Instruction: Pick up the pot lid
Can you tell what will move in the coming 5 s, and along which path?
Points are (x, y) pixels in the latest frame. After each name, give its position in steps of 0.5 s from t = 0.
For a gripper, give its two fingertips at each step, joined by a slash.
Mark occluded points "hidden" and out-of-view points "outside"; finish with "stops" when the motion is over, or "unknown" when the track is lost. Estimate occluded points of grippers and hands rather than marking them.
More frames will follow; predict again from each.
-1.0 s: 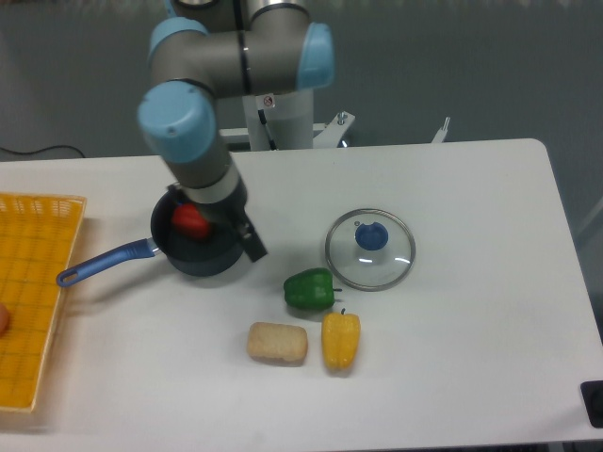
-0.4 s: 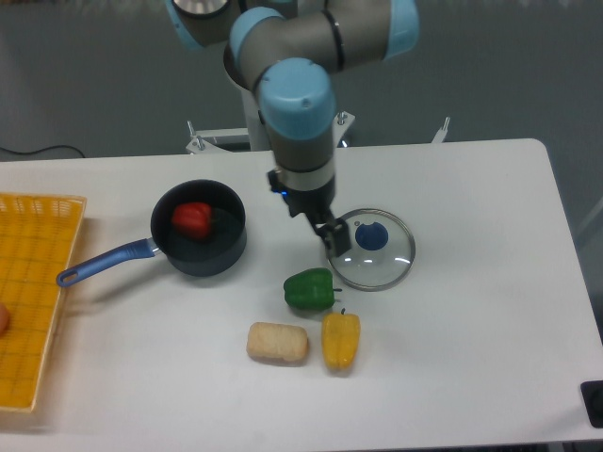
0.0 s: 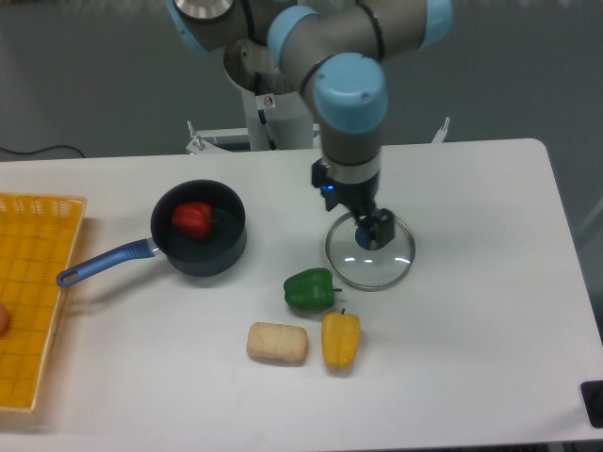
gripper: (373, 243)/(334, 209) (399, 227)/(363, 192) (396, 243)/(372, 202) (394, 260)/(380, 217) (393, 255)/(380, 213) (386, 256)/(373, 214) (382, 259)/(370, 218) (379, 262)/(367, 221) (379, 259)/(369, 225) (377, 252)/(371, 230) (382, 246)/(376, 226)

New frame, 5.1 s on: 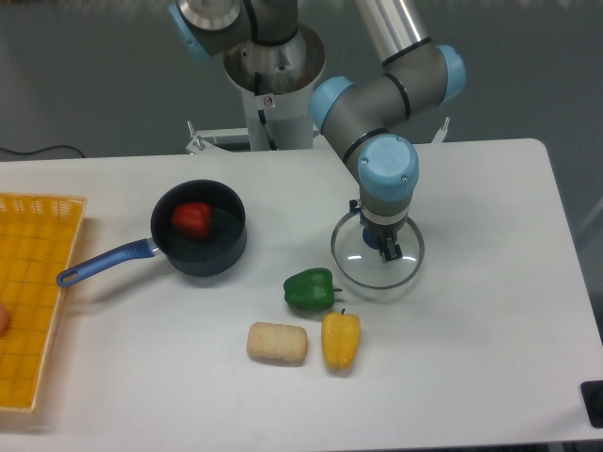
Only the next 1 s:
gripper: (383, 247)/(377, 227) (385, 247)/(376, 226) (378, 234)/(366, 215)

